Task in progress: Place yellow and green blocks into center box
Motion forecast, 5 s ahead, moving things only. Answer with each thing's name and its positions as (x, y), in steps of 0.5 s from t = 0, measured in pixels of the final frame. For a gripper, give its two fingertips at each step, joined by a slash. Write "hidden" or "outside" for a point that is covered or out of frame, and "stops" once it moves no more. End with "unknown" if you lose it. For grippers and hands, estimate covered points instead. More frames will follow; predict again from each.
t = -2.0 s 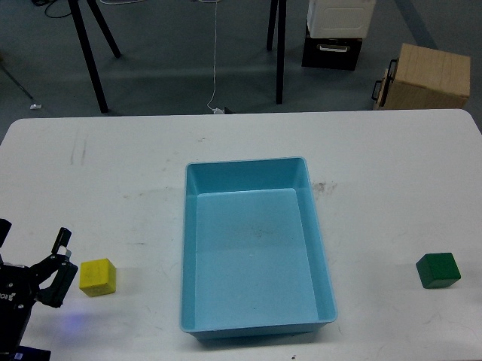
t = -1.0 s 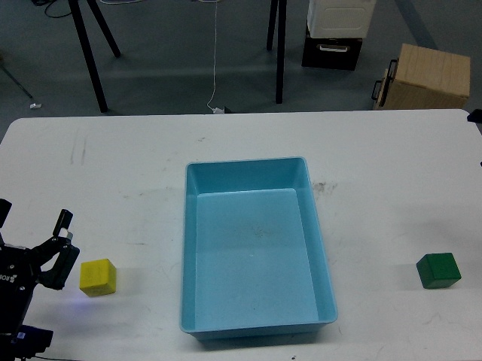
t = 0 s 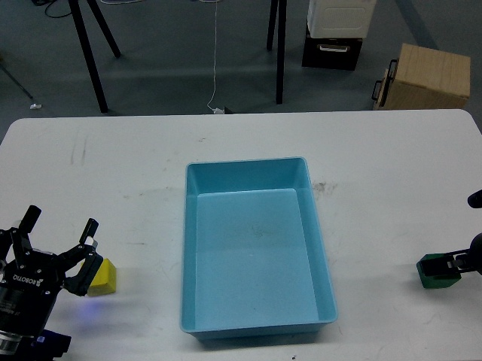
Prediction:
green block: (438, 271) (441, 270) (384, 208) (279, 204) (232, 244) (230, 250) stops
robot's left gripper: (43, 208)/(96, 222) (48, 211)/(100, 225) (49, 212)/(101, 226) (54, 213)/(106, 227) (58, 210)/(110, 225) (60, 205)/(112, 222) (59, 187)/(112, 205) (56, 175)/(110, 194) (42, 161)/(98, 179) outside outside/(4, 55)
robot's right gripper: (423, 265)/(466, 258) (439, 271)/(441, 271) (407, 215)/(408, 215) (260, 199)/(265, 197) (219, 241)/(256, 221) (259, 73)/(294, 101) outside outside outside outside outside/(477, 204)

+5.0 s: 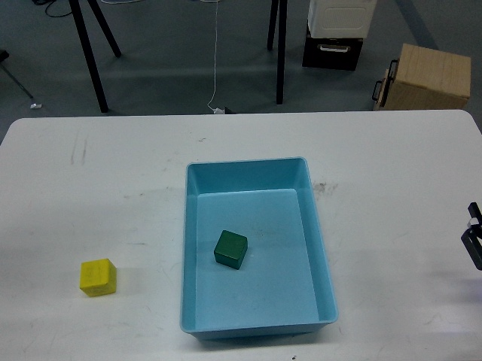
robot's left gripper: outside/(1, 58) outside/(100, 48) (200, 62)/(172, 106) (189, 152)/(145, 172) (132, 216)/(87, 231) (128, 235)/(83, 248) (115, 264)/(69, 272) (111, 277)/(66, 282) (108, 267)/(63, 272) (115, 274)/(70, 280) (99, 284)/(94, 284)
robot's right gripper: outside/(477, 204) outside/(471, 206) outside/(464, 205) outside/(462, 204) outside/(450, 208) outside/(449, 210) outside/(445, 214) outside/(434, 212) outside/(435, 213) outside/(436, 214) outside/(439, 216)

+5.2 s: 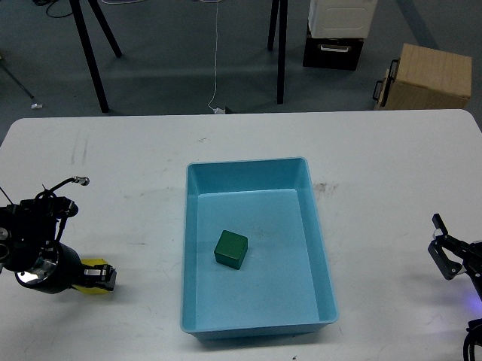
yellow block: (93, 276) (141, 210) (202, 179) (241, 225) (247, 232) (268, 231) (290, 229) stops
robot's left gripper: (97, 283)/(97, 283) (125, 203)/(125, 203) (223, 193)/(223, 193) (238, 248)/(226, 243) (260, 241)/(217, 224) (287, 158)/(241, 161) outside/(219, 16) outside/(111, 24) (23, 91)/(86, 118) (12, 167)/(74, 187) (7, 176)/(69, 193)
robot's right gripper: outside/(439, 215) outside/(439, 215) outside/(440, 218) outside/(443, 220) outside/(446, 221) outside/(450, 214) outside/(465, 171) outside/(475, 160) outside/(477, 174) outside/(478, 184) outside/(452, 205)

